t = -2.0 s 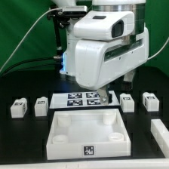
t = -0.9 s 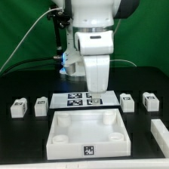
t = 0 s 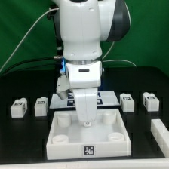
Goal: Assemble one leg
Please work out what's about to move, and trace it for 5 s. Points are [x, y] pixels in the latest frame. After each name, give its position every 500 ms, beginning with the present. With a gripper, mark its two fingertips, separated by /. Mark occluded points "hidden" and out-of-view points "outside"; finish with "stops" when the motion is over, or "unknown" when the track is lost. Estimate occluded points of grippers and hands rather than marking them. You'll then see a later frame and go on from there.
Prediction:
white square tabletop: [88, 133] [89, 135] [89, 135] [97, 139] [119, 144] [122, 144] stops
gripper: [87, 125]/[86, 112] [86, 119]/[86, 117] [86, 119]/[86, 118] [91, 120]/[90, 119] [112, 127]/[112, 126] [115, 127]/[115, 125] [116, 131]/[114, 122] [116, 134]/[113, 119] [115, 132]/[114, 117] [128, 96]/[137, 86] [142, 90]/[163, 84]

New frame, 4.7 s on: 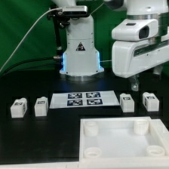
white table leg with tags: [151, 102] [151, 102] [151, 102] [151, 102] [151, 102] [151, 102] [152, 102] [154, 102] [154, 102] [147, 80] [144, 73]
gripper: [137, 90]/[151, 82] [141, 89]/[165, 84] [142, 96]/[167, 93] [141, 94]/[166, 93] [141, 96]/[165, 94] [143, 99]/[166, 99] [147, 101]/[162, 100] [149, 101]/[160, 100] [149, 100]/[159, 100] [143, 83]/[155, 82] [137, 70]/[150, 68]

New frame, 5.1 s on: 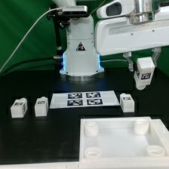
white table leg with tags: [144, 73] [148, 69] [153, 65] [151, 82] [151, 97] [154, 101] [158, 106] [157, 115] [156, 125] [156, 134] [155, 134]
gripper: [137, 70]/[150, 68] [137, 55]/[152, 53] [143, 60]/[158, 57] [141, 76]/[156, 74] [141, 93]/[156, 90] [146, 103]/[162, 101] [150, 103]/[166, 100] [147, 108]/[162, 105] [145, 121]/[161, 118] [146, 129]/[161, 126] [138, 130]/[167, 125]

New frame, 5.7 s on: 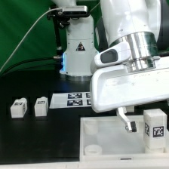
white table leg with tags: [155, 133] [155, 133] [155, 133] [155, 133] [155, 133] [157, 135] [157, 136] stops
gripper: [136, 131]/outside [134, 125]/[167, 117] [139, 126]/outside [146, 126]/[165, 121] [146, 126]/[163, 124] [151, 124]/[165, 129] [153, 123]/[166, 131] [145, 124]/outside [141, 132]/outside [149, 129]/[166, 130] [153, 127]/[162, 134]

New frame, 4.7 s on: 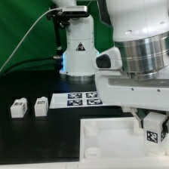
gripper: [149, 128]/[165, 131] [158, 127]/[164, 134] [156, 125]/outside [145, 128]/outside [142, 132]/outside [148, 129]/[166, 132] [149, 128]/[158, 135] [144, 127]/outside [135, 132]/outside [141, 133]/[166, 130] [147, 131]/[162, 135]

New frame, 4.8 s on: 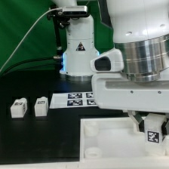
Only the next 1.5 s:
gripper: [146, 131]/[163, 132] [151, 129]/[159, 136] [153, 128]/[154, 136] [155, 120]/[159, 136]

